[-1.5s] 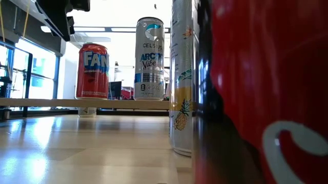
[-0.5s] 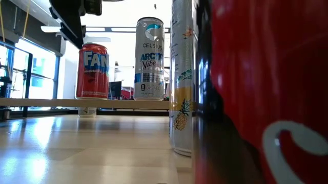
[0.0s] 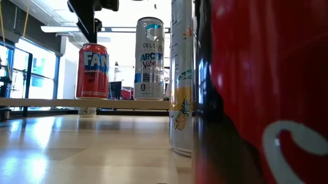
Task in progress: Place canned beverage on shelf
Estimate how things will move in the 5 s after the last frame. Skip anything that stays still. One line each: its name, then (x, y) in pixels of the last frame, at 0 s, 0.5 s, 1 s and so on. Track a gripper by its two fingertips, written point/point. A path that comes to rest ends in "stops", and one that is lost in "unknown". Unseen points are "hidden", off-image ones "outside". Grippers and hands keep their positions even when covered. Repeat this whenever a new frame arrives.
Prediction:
robot's left gripper: (97, 47)/(95, 37) (102, 54)/(101, 45) (99, 46)/(99, 35) (95, 56)/(95, 48) (96, 54)/(97, 46) (98, 51)/(98, 43) (98, 52)/(98, 41) (101, 51)/(98, 38) (103, 56)/(100, 44) (100, 62)/(98, 53) (98, 65)/(96, 59)

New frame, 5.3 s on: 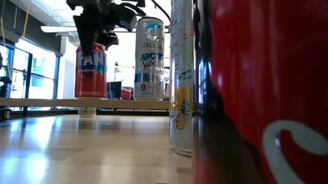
red Fanta can: (91, 72) (96, 71) (102, 71) (108, 71) (113, 72) (114, 73) (113, 72) (110, 74) stops
robot's left gripper: (100, 65)/(93, 59) (107, 63)/(91, 57) (114, 58)/(98, 53) (118, 63)/(103, 59) (124, 63)/(109, 60) (125, 64)/(107, 59) (125, 64)/(107, 59) (122, 67)/(106, 62) (123, 68)/(105, 63) (124, 67)/(102, 62) (125, 62)/(103, 57)

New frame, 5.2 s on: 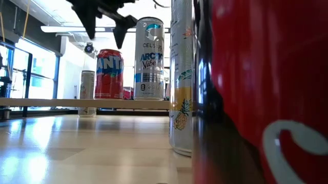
slim white Celsius can: (88, 94) (88, 94) (88, 94) (88, 94) (86, 94) (83, 94) (81, 80) (70, 55) (56, 50) (45, 57) (42, 62)
robot's left gripper: (120, 49)/(98, 41) (99, 29)/(91, 23) (84, 57)/(92, 58) (87, 73)/(97, 71) (87, 81)/(97, 80) (84, 80)/(92, 80) (81, 69)/(88, 67) (64, 39)/(73, 34) (47, 36)/(59, 30) (40, 46)/(53, 43) (39, 51)/(52, 49)

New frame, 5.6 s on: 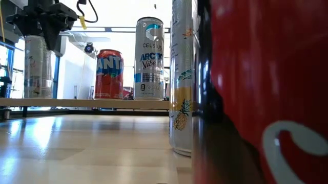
robot's left gripper: (34, 54)/(47, 53) (36, 52)/(49, 50) (35, 52)/(49, 49) (37, 51)/(51, 49) (44, 41)/(59, 36) (40, 24)/(55, 10) (60, 8)/outside (99, 12)/outside outside outside outside

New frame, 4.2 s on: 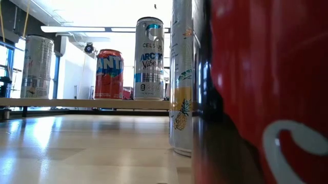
Celsius Tropical Vibe can with pineapple print: (199, 70) (199, 70) (199, 70) (199, 70) (199, 70) (198, 70) (186, 55) (168, 41) (160, 57) (122, 26) (91, 29)
robot's left gripper: outside outside outside outside (195, 8)/outside (207, 27)/outside (205, 15)/outside outside (181, 12)/outside outside outside

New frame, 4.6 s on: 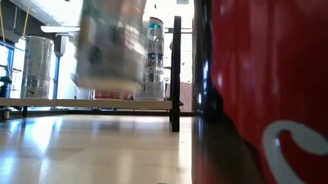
Celsius Tropical Vibe can with pineapple print: (113, 18) (85, 32) (58, 46) (46, 53) (44, 54) stops
robot's left gripper: outside outside (55, 20)/(57, 7) (56, 37)/(58, 25) (54, 37)/(56, 27) (54, 37)/(57, 27) (54, 35)/(58, 21) outside (39, 5)/outside (37, 8)/outside (25, 8)/(72, 9)

